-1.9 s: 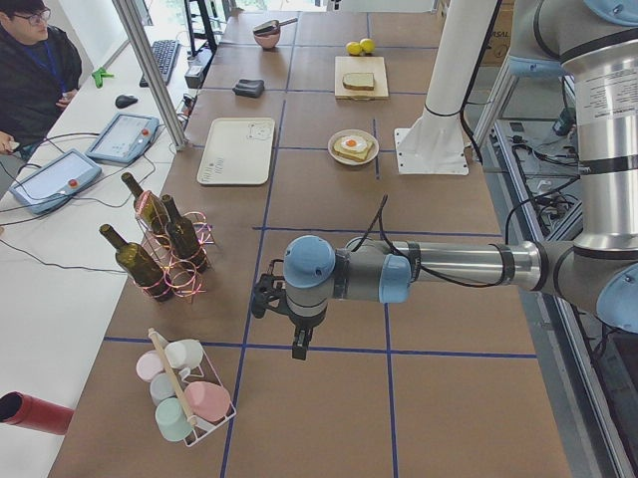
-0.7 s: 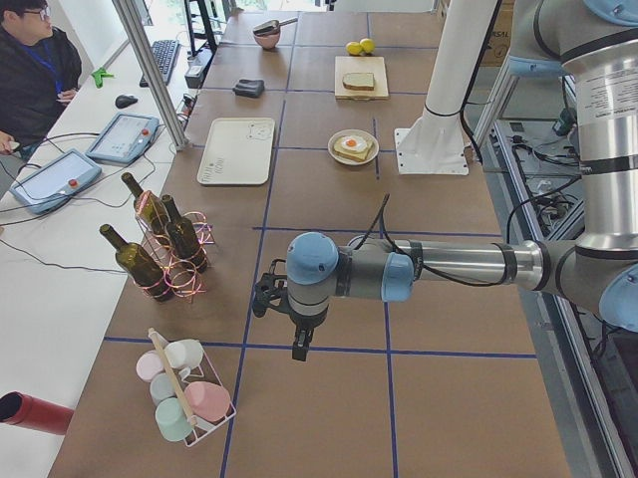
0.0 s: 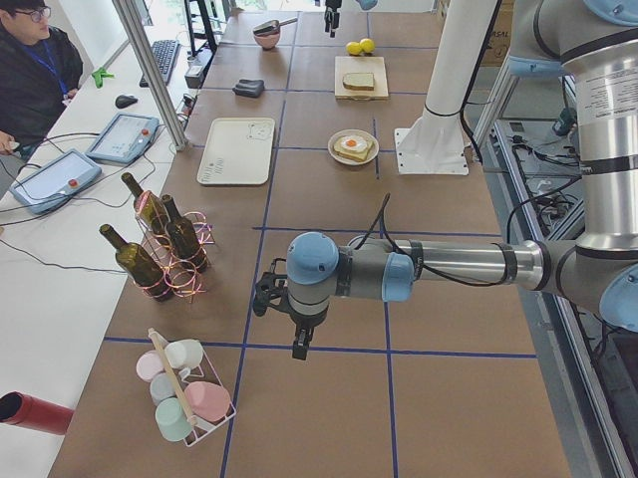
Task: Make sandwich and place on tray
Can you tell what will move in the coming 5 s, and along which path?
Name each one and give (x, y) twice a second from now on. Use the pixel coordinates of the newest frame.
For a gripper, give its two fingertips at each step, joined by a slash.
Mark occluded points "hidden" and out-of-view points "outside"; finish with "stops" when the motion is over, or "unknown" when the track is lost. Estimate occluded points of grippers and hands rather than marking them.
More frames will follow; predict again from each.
plain bread slice: (358, 81) (358, 81) (358, 81) (358, 81) (358, 81) (358, 81) (358, 81) (358, 81) (358, 82) (352, 91) (347, 99)
robot's right gripper: (334, 41)/(330, 36) (345, 57)/(344, 53) (352, 76)/(351, 71) (357, 75)/(356, 73) (359, 78)/(359, 75) (361, 79)/(360, 76) (360, 78)/(360, 77) (359, 77)/(359, 77) (360, 76)/(360, 76) (360, 77)/(360, 77) (352, 90)/(352, 90)

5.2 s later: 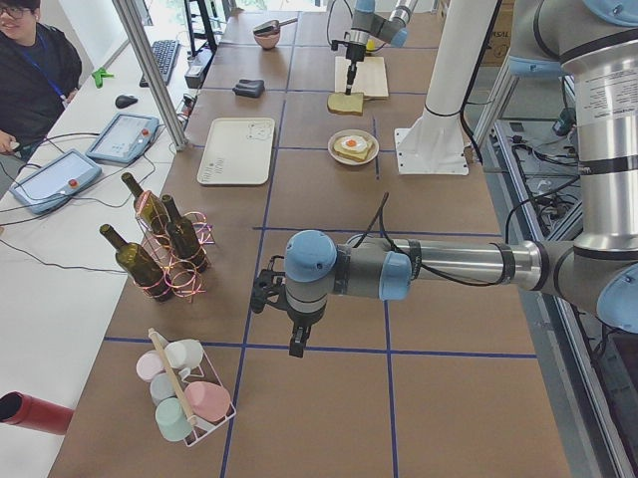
plain bread slice: (345, 103) (347, 124) (349, 135) (351, 138) stops
robot's left gripper: (299, 349)/(309, 313) (299, 349)/(309, 313) (299, 349)/(309, 313) (299, 349)/(309, 313) (299, 349)/(309, 313) (298, 348)/(308, 312) (277, 320)/(291, 286) (254, 300)/(272, 268) (264, 257)/(283, 230) (291, 215)/(303, 189) (328, 176)/(330, 152)
robot's right gripper: (348, 97)/(348, 96) (348, 117)/(348, 117) (355, 131)/(355, 131) (356, 132)/(356, 132) (355, 132)/(356, 131) (348, 127)/(351, 123) (332, 110)/(333, 102) (315, 74)/(311, 63) (316, 37)/(309, 28) (330, 15)/(323, 7) (336, 11)/(332, 4)

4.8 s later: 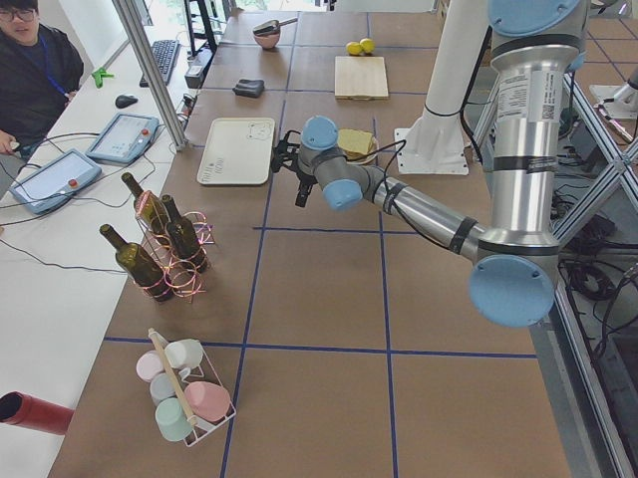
plain bread slice: (353, 141) hidden hidden hidden hidden hidden hidden (346, 132) (317, 127) (289, 125) (261, 126)
round white plate: (353, 147) (353, 147) (353, 147) (353, 147) (353, 147) (352, 145) (352, 142) (346, 139) (317, 134) (289, 132) (261, 133)
bread slice with fried egg: (353, 147) hidden hidden hidden hidden hidden hidden (346, 139) (317, 134) (289, 132) (261, 133)
robot's left gripper: (312, 191)/(317, 166) (346, 170)/(345, 147) (351, 172)/(350, 156) (352, 171)/(351, 161) (354, 171)/(354, 162) (354, 166)/(354, 165) (355, 163)/(355, 162) (350, 156)/(350, 156) (324, 152)/(324, 151) (292, 151)/(292, 150) (266, 150)/(266, 149)

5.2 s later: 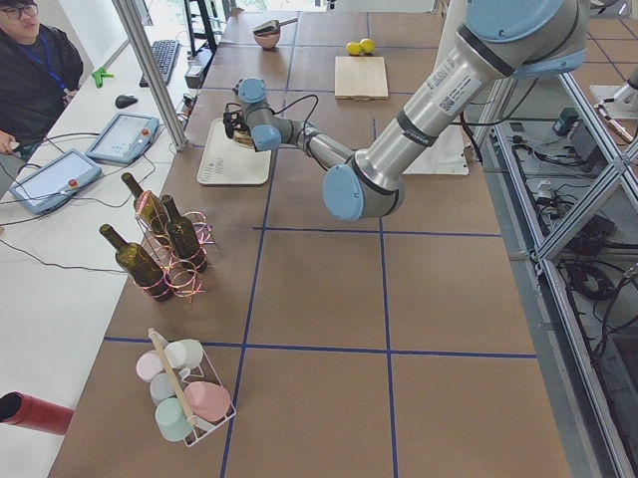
plain bread slice: (250, 126) (241, 132) (239, 135) stops
round white plate: (250, 133) (241, 139) (239, 142) stops
bread slice with fried egg: (250, 133) (241, 139) (239, 142) stops
robot's left gripper: (259, 150)/(259, 149) (248, 152)/(248, 151) (245, 159)/(245, 158) (245, 163)/(244, 157) (244, 162)/(243, 147) (248, 154)/(249, 133) (262, 159)/(267, 137) (260, 172)/(271, 150) (259, 246)/(276, 224) (298, 328)/(311, 297) (323, 348)/(331, 313)

